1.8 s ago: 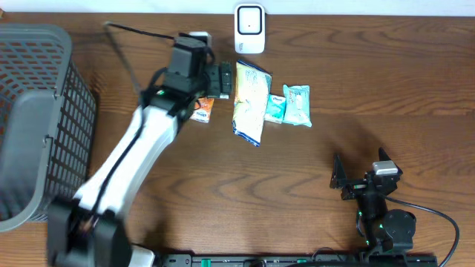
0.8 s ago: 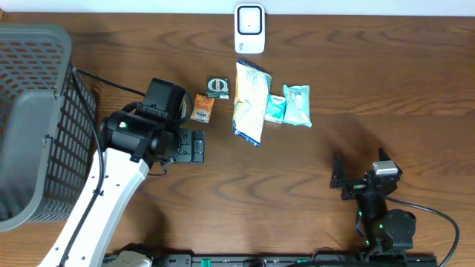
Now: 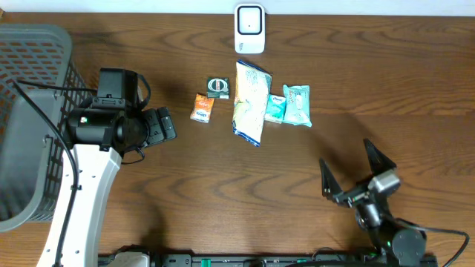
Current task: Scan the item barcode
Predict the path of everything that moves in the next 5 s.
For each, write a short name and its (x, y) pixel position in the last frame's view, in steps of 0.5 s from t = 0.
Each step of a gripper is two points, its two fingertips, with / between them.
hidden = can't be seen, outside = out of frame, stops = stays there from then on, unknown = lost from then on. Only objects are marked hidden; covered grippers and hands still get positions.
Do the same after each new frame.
robot's right gripper: (323, 159)/(362, 140) (353, 185)/(407, 159) (350, 94)/(406, 58) (288, 86)/(299, 57) (246, 96)/(263, 85) (258, 101)/(293, 100) (262, 96)/(297, 96) (276, 98)/(300, 99) (279, 103)/(301, 103) (282, 115)/(303, 108) (278, 118)/(299, 106)

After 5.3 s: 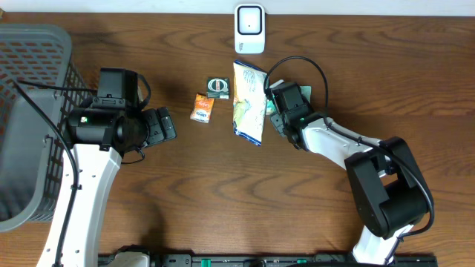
pale mint wipes packet: (298, 105) (301, 102) (298, 96) (300, 95) (302, 111) (303, 122) (300, 122) (294, 124) (283, 131) (282, 139) (282, 139)
robot's right gripper: (281, 116)/(299, 105) (301, 111)/(301, 111) (300, 104)/(300, 104) (302, 105)/(302, 105) (296, 122)/(296, 122) (301, 130)/(301, 130) (302, 136)/(303, 136) (291, 129)/(291, 129) (286, 137)/(286, 138) (294, 135)/(303, 143) (304, 123)/(313, 131)

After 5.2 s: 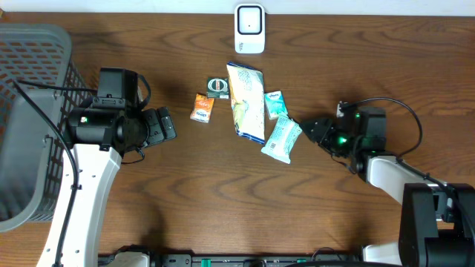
robot's right gripper: (300, 125)/(310, 133) (294, 131)/(307, 139) (290, 128)/(305, 137) (285, 128)/(300, 135) (279, 132)/(286, 135) (285, 130)/(285, 130) (298, 114)/(301, 115) (288, 120)/(299, 125) (278, 89)/(291, 92) (271, 112)/(289, 116) (267, 118)/(294, 122)

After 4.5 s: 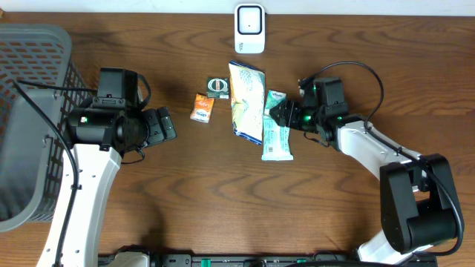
pale mint wipes packet: (277, 139) (277, 139) (277, 139) (273, 142) (269, 145) (269, 145) (267, 147) (274, 135) (281, 116) stops
robot's right gripper: (271, 112)/(289, 116) (267, 118)/(294, 122) (268, 122)/(290, 124) (266, 125)/(273, 126) (268, 126)/(283, 129) (264, 136)/(280, 138) (264, 144)/(266, 144) (272, 134)/(272, 134) (283, 108)/(283, 108) stops

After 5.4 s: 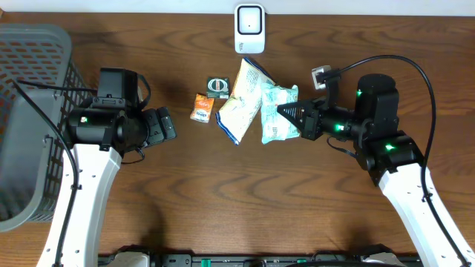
pale mint wipes packet: (280, 113) (280, 113) (280, 113) (286, 116) (302, 118) (317, 132) (313, 125) (289, 117) hidden hidden hidden
robot's right gripper: (280, 107)/(280, 107) (280, 107)/(280, 107) (280, 107)/(280, 107) (283, 109)/(283, 109) (307, 112)/(307, 112) (317, 127)/(317, 127) (311, 120)/(311, 120) (286, 113)/(286, 113) (271, 96)/(271, 96) (272, 57)/(272, 57) (300, 27)/(300, 27)

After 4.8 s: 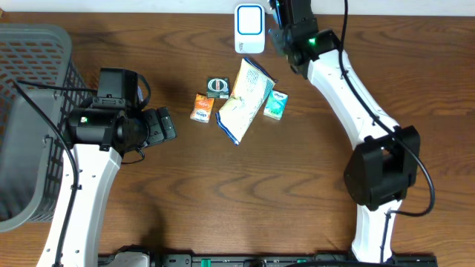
pale mint wipes packet: hidden (324, 69) (325, 69) (326, 68) (327, 68) (327, 69) (328, 71) (330, 75) stops
robot's right gripper: (292, 25)/(292, 25) (307, 54)/(309, 53) (298, 80)/(311, 70) (302, 77)/(321, 66) (328, 68)/(352, 68) (328, 61)/(346, 64) (331, 69)/(331, 69) (339, 70)/(339, 70) (323, 73)/(334, 71) (345, 68)/(365, 72) (331, 76)/(338, 78)

